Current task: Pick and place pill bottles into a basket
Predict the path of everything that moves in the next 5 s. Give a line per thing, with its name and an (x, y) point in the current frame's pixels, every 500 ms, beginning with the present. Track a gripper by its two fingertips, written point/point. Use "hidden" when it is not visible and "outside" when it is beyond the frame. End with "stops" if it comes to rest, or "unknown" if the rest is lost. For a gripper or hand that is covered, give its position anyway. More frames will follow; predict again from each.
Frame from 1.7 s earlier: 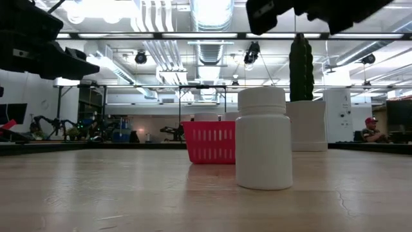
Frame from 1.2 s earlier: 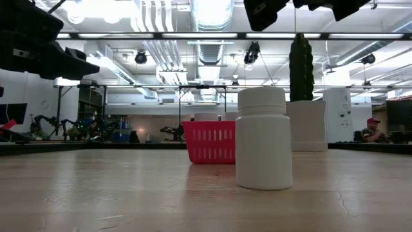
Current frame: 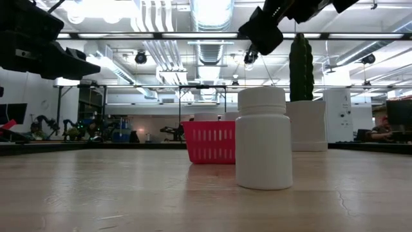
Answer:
robot's right gripper: outside/(242, 30) outside/(246, 30) (272, 50)/(250, 71) (274, 72)/(246, 92) (287, 47)/(251, 76) (280, 48)/(245, 76) (279, 59)/(244, 84) (278, 69)/(244, 92) (276, 75)/(242, 96) (277, 90)/(244, 108) (271, 96)/(241, 114)

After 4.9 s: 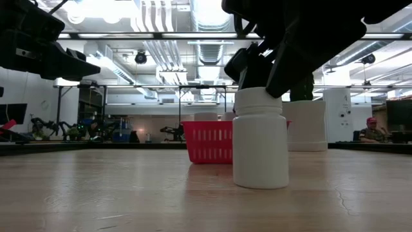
white pill bottle: (260, 138) (258, 138) (257, 138) (254, 137) (241, 64) (244, 77) (251, 92) (258, 101) (260, 103) (256, 110) (255, 125)
robot's right gripper: (270, 93)/(240, 112) (266, 103)/(237, 120) (259, 132)/(230, 143) (254, 134)/(234, 141) (232, 57)/(222, 67) (238, 73)/(234, 77) (249, 96)/(245, 99) (254, 102)/(249, 106) (255, 105)/(250, 109) (252, 115)/(247, 118) (253, 116)/(247, 120)

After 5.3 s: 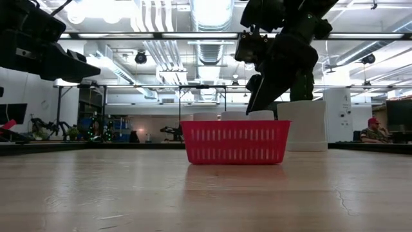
robot's left gripper: (98, 79)/(97, 79) (98, 79)/(97, 79) (95, 55)/(94, 54) (95, 54)/(94, 53) (95, 54)/(94, 54) (95, 55)/(94, 55) stops
robot's right gripper: (253, 115)/(247, 120) (246, 95)/(241, 100) (244, 49)/(243, 51) (283, 40)/(283, 40) (313, 28)/(313, 28) (326, 31)/(326, 31) (325, 44)/(325, 44) (325, 53)/(325, 53) stops

